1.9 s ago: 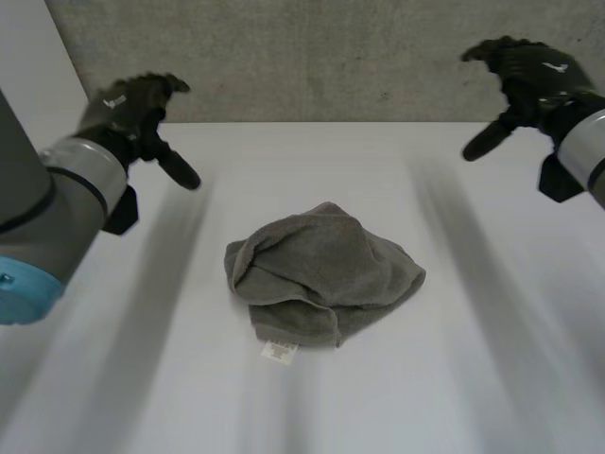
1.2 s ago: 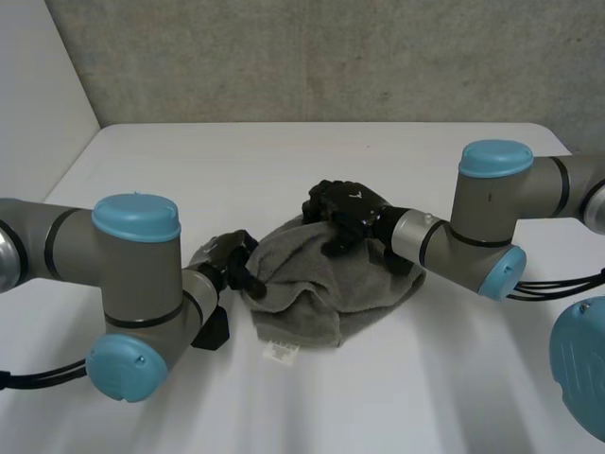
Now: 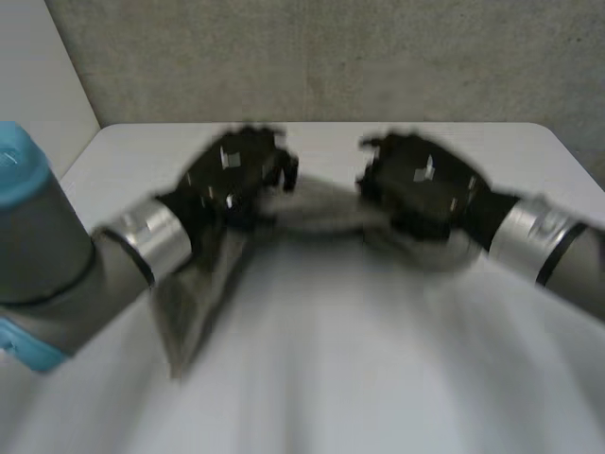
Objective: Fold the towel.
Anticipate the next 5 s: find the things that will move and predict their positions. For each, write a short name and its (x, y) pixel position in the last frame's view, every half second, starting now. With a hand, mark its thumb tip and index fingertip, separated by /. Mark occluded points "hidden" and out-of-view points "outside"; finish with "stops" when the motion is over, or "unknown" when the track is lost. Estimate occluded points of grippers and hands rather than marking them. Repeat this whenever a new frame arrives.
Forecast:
grey towel: (298, 241) (298, 271) (299, 278) (300, 274) (302, 270) stops
left hand: (270, 222)/(289, 187) (240, 288)/(259, 223) (220, 311)/(224, 242) (211, 305)/(211, 250) (203, 299)/(197, 258) (200, 321)/(201, 276) (198, 350)/(209, 296) (186, 380)/(199, 310) (168, 411)/(184, 337) (171, 409)/(192, 348) (172, 389)/(187, 348)
right hand: (392, 225)/(363, 196) (414, 280)/(372, 210) (427, 280)/(384, 210) (447, 267)/(414, 218) (467, 254)/(444, 226) (464, 253)/(442, 211) (456, 255)/(432, 190) (451, 256)/(426, 177) stops

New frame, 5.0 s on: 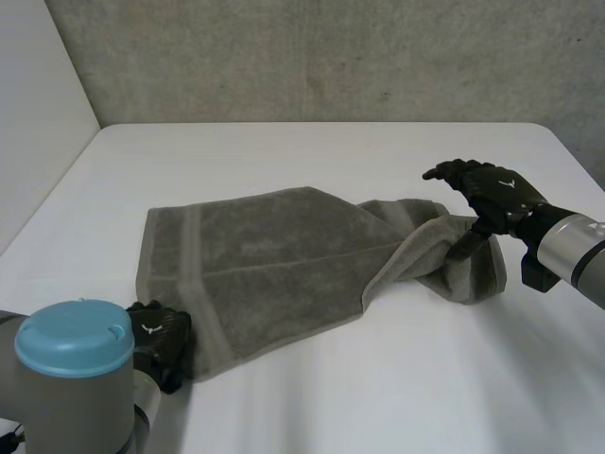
grey towel: (302, 270) (302, 270) (302, 270) (305, 266) (307, 262) (307, 262) (326, 242) (335, 233) (351, 221) (370, 208) (389, 196)
left hand: (172, 389)/(187, 348) (170, 388)/(185, 347) (176, 395)/(192, 367) (142, 332)/(153, 306) (109, 268)/(115, 245) (105, 257)/(110, 233) (119, 257)/(127, 234) (100, 216)/(109, 196) (113, 205)/(122, 172) (137, 205)/(144, 155) (161, 204)/(166, 137)
right hand: (450, 256)/(424, 177) (449, 256)/(423, 177) (450, 255)/(424, 176) (462, 267)/(436, 203) (474, 279)/(447, 230) (467, 276)/(442, 243) (539, 200)/(523, 181) (578, 177)/(565, 169) (573, 170)/(560, 160) (561, 162)/(547, 148) (548, 154)/(535, 137)

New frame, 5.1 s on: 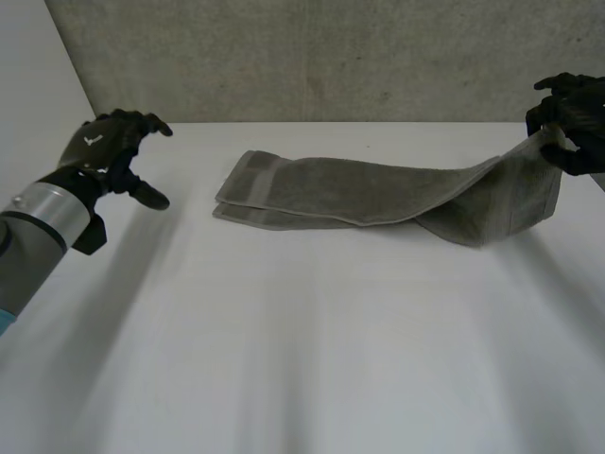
grey towel: (392, 193) (392, 214) (391, 228) (388, 232) (384, 235) (377, 252) (373, 263) stops
left hand: (165, 204)/(170, 133) (196, 217)/(203, 149) (214, 230)/(222, 163) (214, 242)/(223, 173) (214, 253)/(224, 182) (215, 264)/(227, 194) (225, 262)/(245, 202) (231, 257)/(254, 210) (233, 254)/(251, 220) (237, 254)/(253, 226) (238, 246)/(252, 227)
right hand: (545, 152)/(532, 134) (538, 177)/(507, 109) (514, 191)/(476, 106) (465, 189)/(436, 135) (416, 188)/(396, 165) (427, 237)/(385, 191) (446, 282)/(385, 208) (446, 290)/(385, 214) (447, 291)/(386, 215) stops

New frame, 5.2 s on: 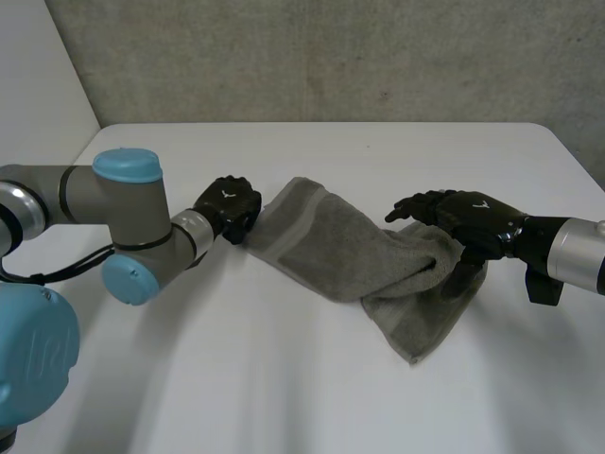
grey towel: (373, 263) (373, 263) (373, 263) (373, 263) (373, 263) (373, 263) (373, 263) (373, 263) (372, 261) (365, 259) (341, 260)
left hand: (237, 239)/(250, 227) (237, 240)/(250, 227) (237, 241)/(250, 226) (237, 245)/(250, 230) (237, 235)/(251, 203) (237, 235)/(251, 203) (238, 238)/(251, 212) (238, 240)/(251, 220) (237, 227)/(250, 207) (220, 208)/(231, 191) (147, 183)/(156, 170)
right hand: (446, 295)/(387, 219) (446, 296)/(387, 220) (446, 296)/(387, 221) (446, 296)/(387, 221) (448, 293)/(389, 217) (448, 294)/(389, 218) (447, 295)/(388, 220) (446, 297)/(387, 222) (447, 297)/(387, 222) (457, 299)/(400, 222) (496, 323)/(444, 239)

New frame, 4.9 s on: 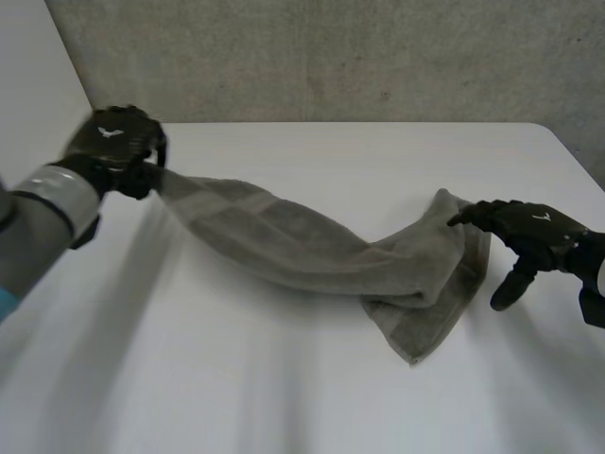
grey towel: (345, 259) (326, 265) (324, 267) (322, 269) (321, 270) (321, 266) (328, 264) (338, 265) stops
left hand: (153, 180)/(162, 166) (121, 195)/(131, 183) (132, 222)/(142, 201) (142, 249)/(152, 219) (148, 260)/(158, 225) (151, 261)/(161, 226) (153, 280)/(167, 239) (153, 308)/(176, 261) (156, 316)/(178, 275) (161, 309)/(178, 280) (159, 290)/(173, 268)
right hand: (496, 305)/(449, 223) (495, 399)/(425, 304) (466, 385)/(414, 317) (437, 371)/(403, 331) (424, 366)/(397, 337) (468, 309)/(449, 288) (513, 263)/(500, 248) (537, 250)/(528, 237) stops

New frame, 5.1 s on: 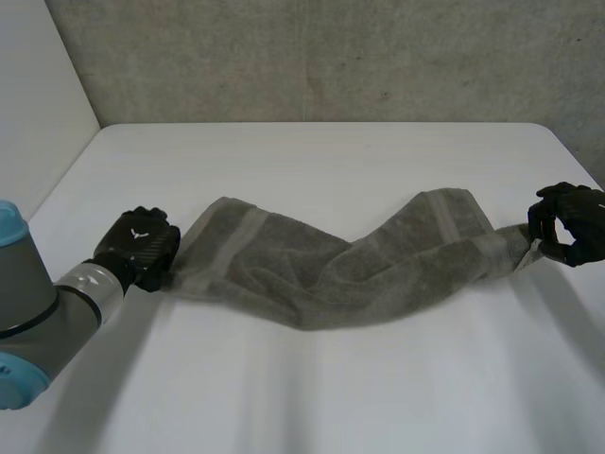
grey towel: (340, 265) (339, 267) (341, 263) (355, 254) (362, 234) (359, 208) (321, 100) (340, 223) (337, 240) (333, 257) (331, 268)
left hand: (158, 286)/(171, 265) (165, 312)/(185, 279) (164, 284)/(178, 257) (140, 241)/(149, 222) (127, 194)/(135, 177) (130, 142)/(137, 126) outside (148, 212)/(155, 196) (152, 224)/(159, 209) (156, 237)/(164, 223) (159, 244)/(166, 231)
right hand: (542, 248)/(533, 236) (533, 253)/(525, 241) (534, 256)/(524, 243) (572, 236)/(561, 223) (576, 175)/(565, 162) (543, 97)/(531, 84) outside (538, 150)/(527, 145) (520, 158)/(511, 152) (503, 166)/(495, 159) (493, 171)/(485, 163)

